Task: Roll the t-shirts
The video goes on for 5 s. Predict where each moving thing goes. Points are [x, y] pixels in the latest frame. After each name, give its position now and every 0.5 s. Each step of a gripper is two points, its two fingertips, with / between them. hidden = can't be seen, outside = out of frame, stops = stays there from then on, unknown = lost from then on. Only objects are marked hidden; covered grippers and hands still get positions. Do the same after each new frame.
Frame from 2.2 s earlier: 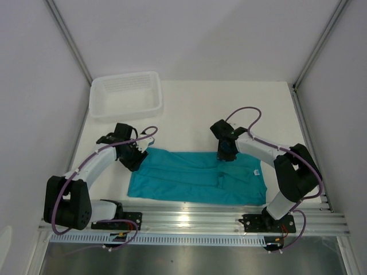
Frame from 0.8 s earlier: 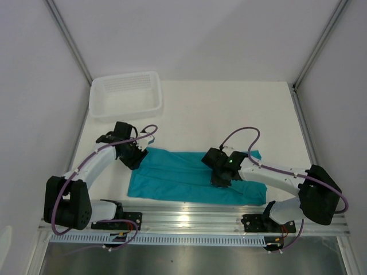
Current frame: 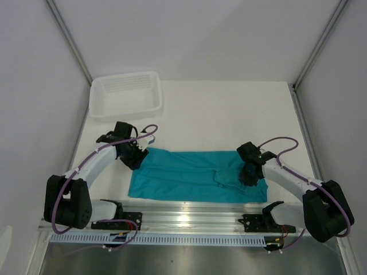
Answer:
teal t-shirt: [198, 176] [198, 176] [198, 176] [199, 176] [199, 177] [200, 177] [200, 178] [200, 178] [200, 177] [201, 177] [199, 164]
robot's left gripper: [133, 162]/[139, 167] [137, 157]/[142, 164] [140, 163]/[140, 163] [139, 163]/[139, 163] [139, 169]/[139, 169] [138, 172]/[138, 172] [138, 177]/[138, 177] [136, 179]/[139, 185] [137, 164]/[142, 172] [136, 157]/[142, 164] [133, 157]/[140, 163]
robot's right gripper: [243, 182]/[245, 183] [246, 179]/[250, 181] [247, 185]/[250, 188] [249, 185]/[249, 185] [250, 185]/[252, 186] [247, 183]/[249, 184] [249, 182]/[249, 182] [250, 178]/[254, 181] [259, 175]/[264, 181] [259, 185]/[260, 186] [256, 152]/[256, 152]

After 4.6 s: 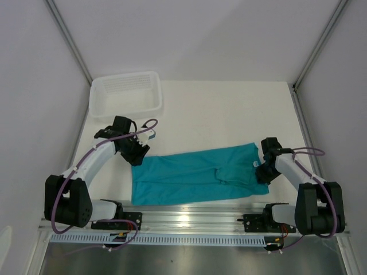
teal t-shirt: [201, 176] [199, 160] [198, 154] [198, 152] [197, 150] [196, 147] [197, 145] stops
robot's left gripper: [135, 157]/[141, 164] [133, 156]/[139, 163] [131, 157]/[138, 164] [132, 159]/[138, 165] [132, 162]/[139, 168] [131, 162]/[138, 168] [133, 162]/[139, 168] [133, 164]/[140, 171] [133, 160]/[141, 167] stops
robot's right gripper: [259, 182]/[260, 182] [252, 139]/[252, 139] [243, 119]/[244, 119] [254, 118]/[255, 119] [247, 126]/[247, 127] [237, 108]/[237, 109] [249, 110]/[251, 112] [208, 175]/[214, 176] [190, 196]/[196, 198] [195, 197]/[201, 199] [196, 196]/[201, 198]

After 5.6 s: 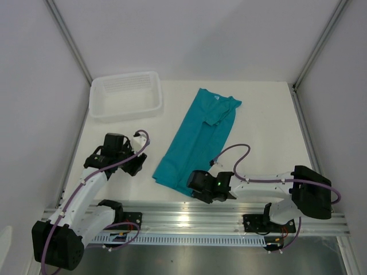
teal t-shirt: [197, 143] [202, 145] [206, 148] [209, 150] stops
robot's left gripper: [133, 161]/[141, 168] [133, 161]/[141, 168] [136, 163]/[144, 170] [150, 162]/[155, 173] [174, 175]/[170, 188] [180, 195]/[170, 204] [185, 194]/[175, 202] [191, 195]/[182, 204] [190, 197]/[184, 203] [190, 200]/[190, 200] [192, 195]/[192, 195]
robot's right gripper: [193, 195]/[198, 197] [192, 192]/[195, 194] [210, 197]/[210, 197] [228, 201]/[231, 203] [229, 195]/[234, 198] [229, 199]/[234, 202] [230, 199]/[235, 202] [233, 201]/[238, 204] [229, 200]/[234, 203] [230, 197]/[236, 200] [225, 201]/[231, 203]

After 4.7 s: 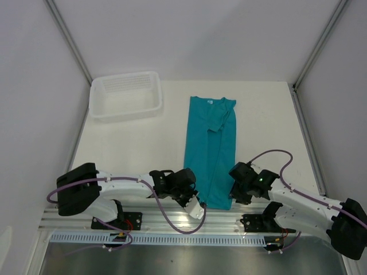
teal t-shirt: [210, 152] [210, 152] [210, 146] [211, 140] [210, 137] stops
robot's left gripper: [192, 197]/[192, 197] [192, 195]/[192, 195] [194, 185]/[194, 185] [194, 174]/[194, 174] [197, 167]/[197, 167] [194, 166]/[194, 166] [191, 165]/[191, 165] [191, 164]/[191, 165] stops
robot's right gripper: [230, 198]/[235, 201] [225, 201]/[228, 203] [230, 194]/[230, 194] [230, 183]/[230, 183] [229, 173]/[233, 175] [232, 167]/[236, 170] [233, 162]/[234, 163] [218, 164]/[218, 164] [219, 169]/[219, 169] [222, 163]/[222, 163] [218, 174]/[218, 174]

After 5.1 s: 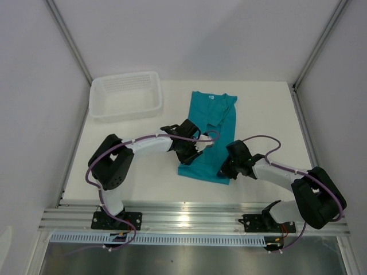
teal t-shirt: [210, 137] [210, 137] [210, 137] [210, 137] [210, 137] [210, 137] [210, 137] [209, 137] [209, 138] [208, 141] [203, 151]
robot's left gripper: [188, 161]/[190, 164] [182, 150]/[184, 154] [186, 155]/[187, 165] [188, 171]/[184, 183] [191, 170]/[187, 178] [188, 172]/[188, 172] [189, 174]/[189, 174] [189, 174]/[189, 174] [188, 174]/[188, 174] [187, 177]/[187, 177] [180, 193]/[180, 193]
robot's right gripper: [218, 173]/[218, 173] [219, 173]/[219, 173] [220, 173]/[220, 173] [222, 173]/[222, 173] [222, 173]/[222, 173] [224, 168]/[227, 169] [223, 182]/[228, 187] [223, 177]/[228, 183] [226, 179]/[228, 181] [227, 185]/[227, 185] [224, 196]/[224, 196]

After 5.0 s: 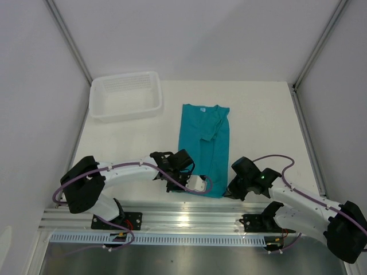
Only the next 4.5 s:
robot's left gripper: [180, 192]/[180, 192] [180, 192]/[180, 192] [179, 190]/[179, 190] [179, 188]/[179, 188] [180, 186]/[180, 186] [179, 185]/[179, 185] [179, 184]/[179, 184] [178, 187]/[178, 187] [179, 180]/[179, 181] [178, 176]/[178, 180]
robot's right gripper: [224, 195]/[224, 195] [223, 189]/[226, 191] [221, 169]/[226, 170] [212, 181]/[214, 174] [217, 188]/[218, 178] [213, 201]/[213, 188] [214, 194]/[214, 192] [213, 197]/[213, 197] [214, 188]/[214, 188] [215, 186]/[215, 186]

